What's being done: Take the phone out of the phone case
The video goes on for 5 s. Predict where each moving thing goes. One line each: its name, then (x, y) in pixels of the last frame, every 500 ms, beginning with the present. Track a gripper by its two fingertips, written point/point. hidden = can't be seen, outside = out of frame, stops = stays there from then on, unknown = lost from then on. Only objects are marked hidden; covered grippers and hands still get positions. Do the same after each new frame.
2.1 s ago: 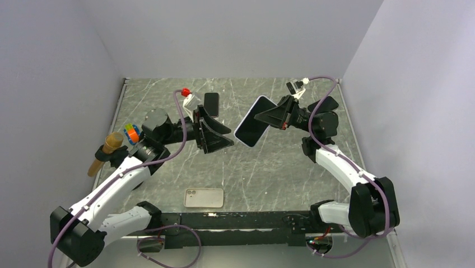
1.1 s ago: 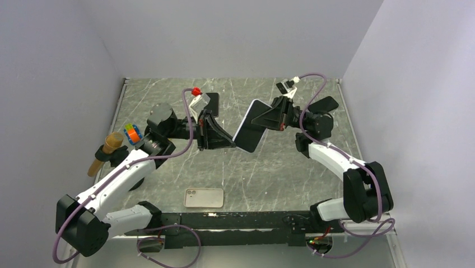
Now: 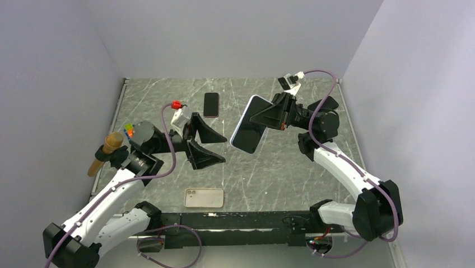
robot's left gripper: (226, 139)/(225, 157) (232, 136)/(231, 149) (234, 133)/(232, 147) (235, 134)/(233, 147) (233, 135)/(233, 141) (233, 134)/(234, 140) (227, 133)/(232, 140) (215, 126)/(223, 134) (229, 141)/(232, 148) (228, 139)/(233, 146) (234, 139)/(237, 143)
robot's right gripper: (250, 117)/(249, 117) (249, 118)/(247, 118) (250, 120)/(248, 120) (249, 120)/(248, 120) (250, 117)/(249, 117) (247, 118)/(245, 118) (242, 122)/(241, 122) (242, 123)/(242, 123) (245, 118)/(245, 118) (247, 117)/(247, 117) (248, 116)/(248, 115)

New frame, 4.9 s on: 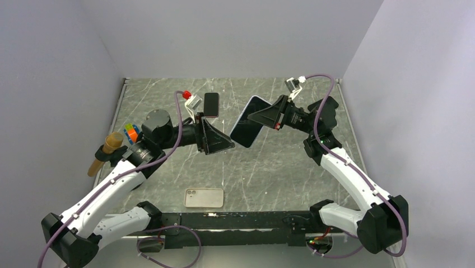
black smartphone: (250, 121) (249, 124) (247, 118) (239, 101) (235, 96) (237, 97) (236, 97) (237, 105) (239, 111) (235, 105) (231, 104)
lavender phone case: (250, 121) (249, 124) (247, 118) (239, 101) (235, 96) (237, 97) (236, 97) (254, 90) (282, 93) (282, 112) (279, 124)
robot's left gripper: (231, 139)/(235, 144) (238, 138)/(240, 140) (242, 141)/(242, 141) (236, 117)/(236, 117) (235, 115)/(235, 115) (237, 116)/(237, 116) (237, 116)/(237, 116) (237, 118)/(237, 118) (238, 129)/(238, 129) (234, 116)/(234, 116) (229, 114)/(229, 114)
robot's right gripper: (248, 116)/(248, 116) (246, 117)/(246, 117) (244, 121)/(244, 120) (251, 126)/(253, 125) (246, 125)/(246, 123) (244, 123)/(243, 122) (243, 118)/(242, 117) (243, 108)/(244, 108) (281, 107)/(282, 108) (291, 123)/(292, 124) (285, 142)/(286, 142)

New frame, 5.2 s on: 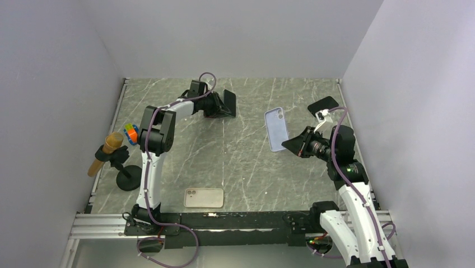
lavender phone case: (277, 130) (275, 133) (258, 145) (218, 179) (207, 196) stops
robot's left gripper: (229, 114)/(231, 113) (224, 116)/(231, 111) (217, 99)/(229, 94) (172, 81)/(195, 84) (155, 86)/(181, 85) (155, 87)/(180, 86) (157, 88)/(182, 87) (159, 88)/(183, 87) (171, 90)/(193, 90) (178, 91)/(198, 92) (179, 91)/(198, 91)
robot's right gripper: (284, 143)/(285, 143) (283, 145)/(284, 145) (276, 152)/(277, 152) (229, 183)/(230, 183) (222, 193)/(222, 192) (219, 193)/(219, 193) (217, 192)/(218, 189) (217, 179)/(226, 168) (280, 122)/(296, 134) (312, 116)/(321, 131) (311, 107)/(322, 121)

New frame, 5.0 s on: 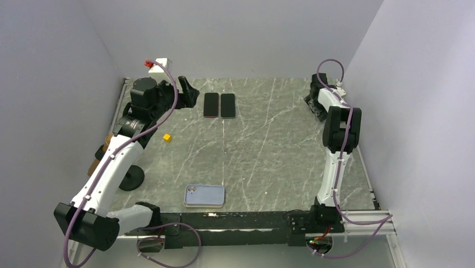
phone in black case: (323, 107) (323, 107) (323, 107) (323, 107) (323, 107) (321, 108) (321, 113) (320, 115) (297, 121) (262, 125) (244, 124)
robot's left gripper: (179, 91)/(198, 91) (180, 92)/(199, 92) (181, 91)/(199, 91) (181, 91)/(198, 91) (181, 91)/(198, 91) (181, 91)/(198, 90) (181, 91)/(198, 91) (181, 91)/(198, 91) (192, 95)/(208, 95) (221, 110)/(232, 110) (232, 119)/(239, 119)
robot's right gripper: (311, 107)/(322, 121) (312, 99)/(322, 113) (313, 99)/(323, 113) (311, 102)/(322, 113) (308, 109)/(320, 119) (305, 117)/(319, 128) (311, 114)/(323, 127) (314, 117)/(322, 125) (291, 124)/(305, 129) (250, 134)/(264, 135) (237, 133)/(250, 132)

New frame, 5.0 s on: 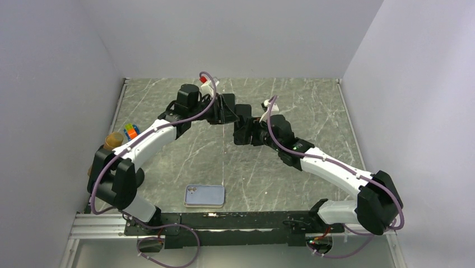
phone in black case: (243, 124) (238, 127) (240, 127) (247, 130) (252, 137) (253, 139) (253, 136) (252, 126) (251, 122) (250, 125) (245, 126)
robot's left gripper: (232, 119)/(239, 119) (236, 121)/(237, 121) (238, 121)/(239, 121) (246, 124)/(247, 124) (252, 132)/(252, 132) (254, 134)/(254, 135) (251, 127)/(254, 135) (227, 131)/(236, 139) (235, 137)/(237, 139) (239, 140)/(239, 140) (234, 154)/(234, 155)
robot's right gripper: (236, 133)/(249, 132) (231, 136)/(244, 134) (232, 134)/(250, 130) (258, 126)/(271, 123) (256, 133)/(257, 132) (255, 131)/(255, 130) (255, 129)/(256, 129) (257, 114)/(257, 114) (257, 113)/(256, 113) (258, 115)/(258, 115) (239, 115)/(237, 116)

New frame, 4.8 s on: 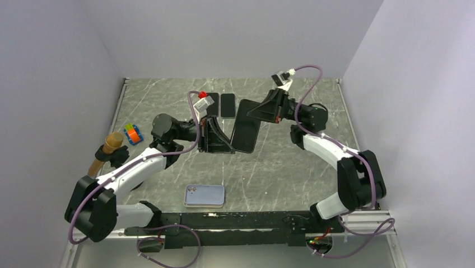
phone in black case: (246, 126) (242, 126) (238, 123) (235, 114) (231, 113) (228, 114) (230, 115) (241, 113) stops
robot's left gripper: (237, 149)/(236, 150) (231, 152)/(231, 153) (225, 141)/(227, 148) (222, 136)/(226, 148) (229, 135)/(231, 140) (229, 137)/(230, 138) (228, 137)/(229, 138) (219, 139)/(225, 150) (229, 136)/(230, 143) (230, 133)/(231, 138) (228, 130)/(230, 133)
robot's right gripper: (246, 114)/(245, 114) (235, 114)/(234, 115) (235, 109)/(233, 110) (238, 98)/(237, 98) (233, 98)/(233, 99) (232, 98)/(231, 99) (232, 101)/(230, 103) (246, 98)/(245, 100) stops

